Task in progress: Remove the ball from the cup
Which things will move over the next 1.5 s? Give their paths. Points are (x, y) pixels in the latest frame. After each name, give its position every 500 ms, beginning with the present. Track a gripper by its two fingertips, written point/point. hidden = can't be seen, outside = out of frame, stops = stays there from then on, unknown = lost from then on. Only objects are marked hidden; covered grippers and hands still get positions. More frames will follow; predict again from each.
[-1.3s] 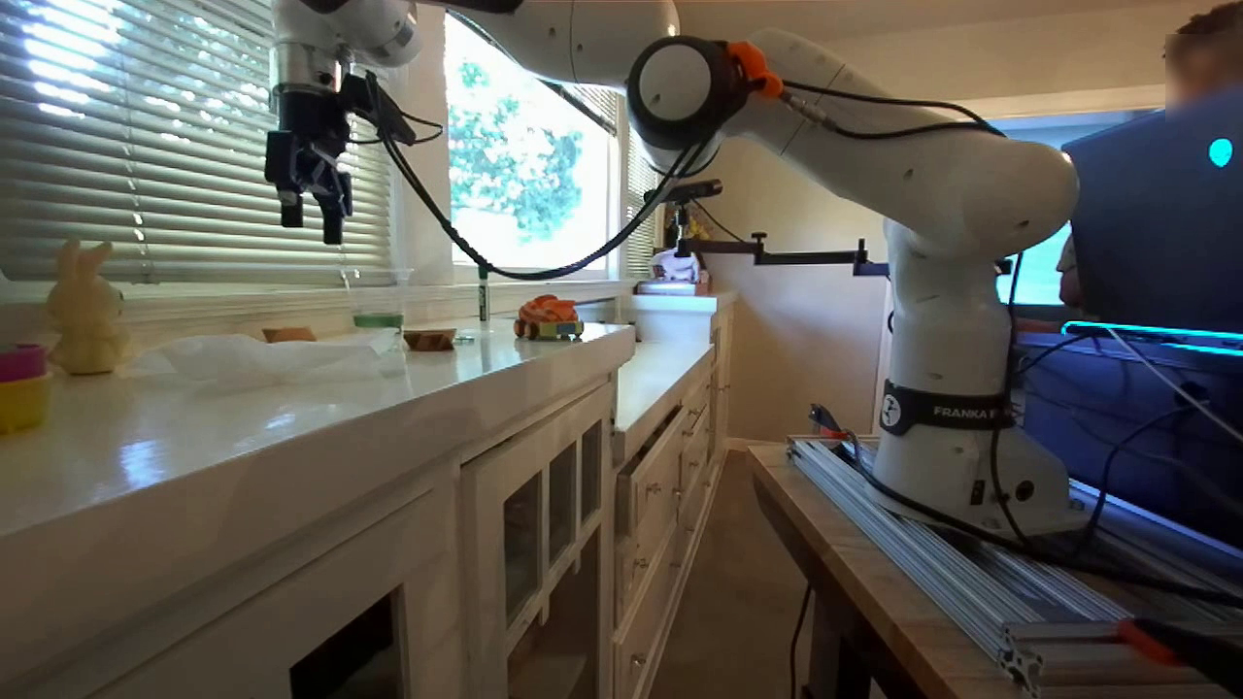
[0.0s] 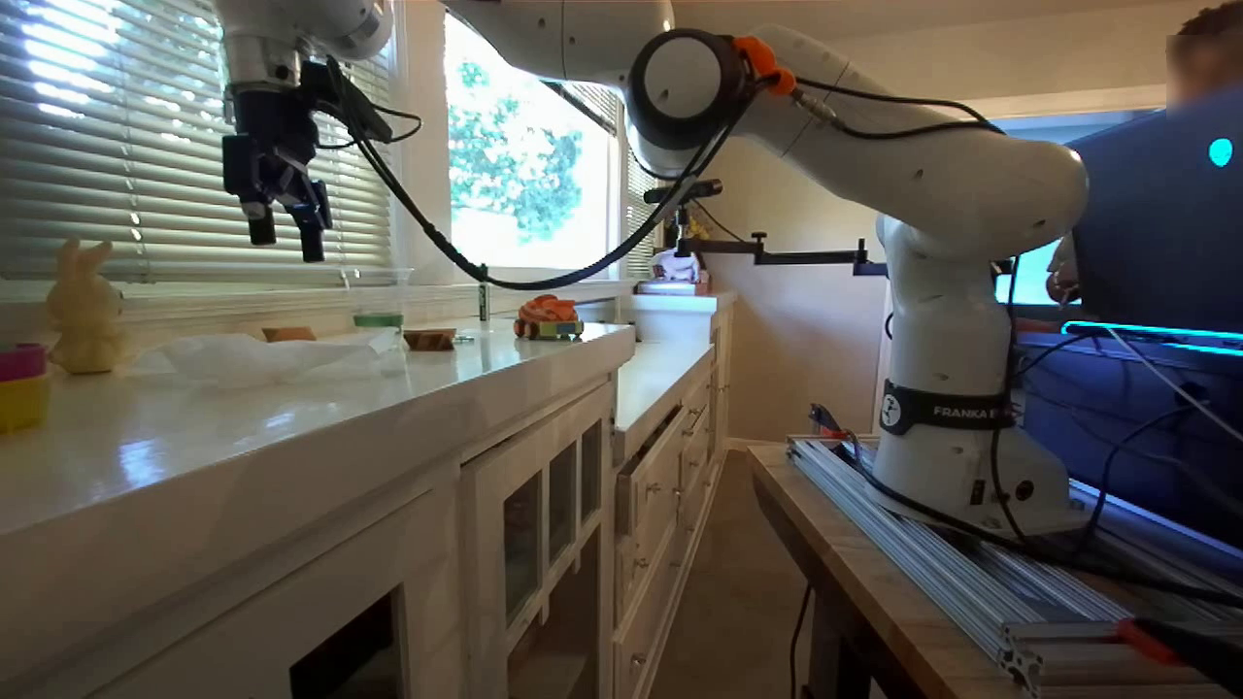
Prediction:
gripper: (313, 263)/(265, 247) (306, 260)/(252, 240) (300, 249)/(226, 226) (304, 244)/(227, 222)

